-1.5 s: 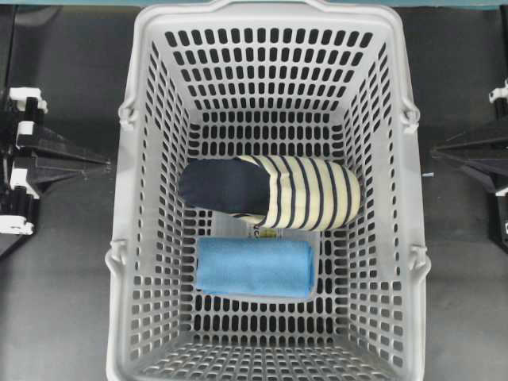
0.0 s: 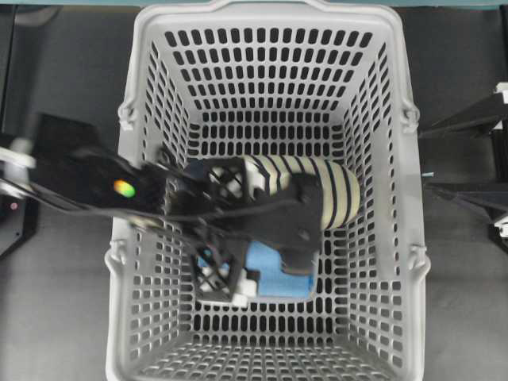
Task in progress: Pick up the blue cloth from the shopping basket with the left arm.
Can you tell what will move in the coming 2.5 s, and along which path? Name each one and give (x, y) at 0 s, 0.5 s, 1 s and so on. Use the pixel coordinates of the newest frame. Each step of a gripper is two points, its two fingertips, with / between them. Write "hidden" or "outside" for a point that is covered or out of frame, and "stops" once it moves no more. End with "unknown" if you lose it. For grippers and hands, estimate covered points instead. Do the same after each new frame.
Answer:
folded blue cloth: (254, 267) (254, 267) (254, 267) (254, 264) (253, 253) (253, 248)
left gripper: (242, 202)/(232, 282) (240, 218)/(232, 286) (238, 234)/(233, 290) (237, 251)/(233, 269) (231, 236)/(226, 255) (229, 230)/(224, 249)

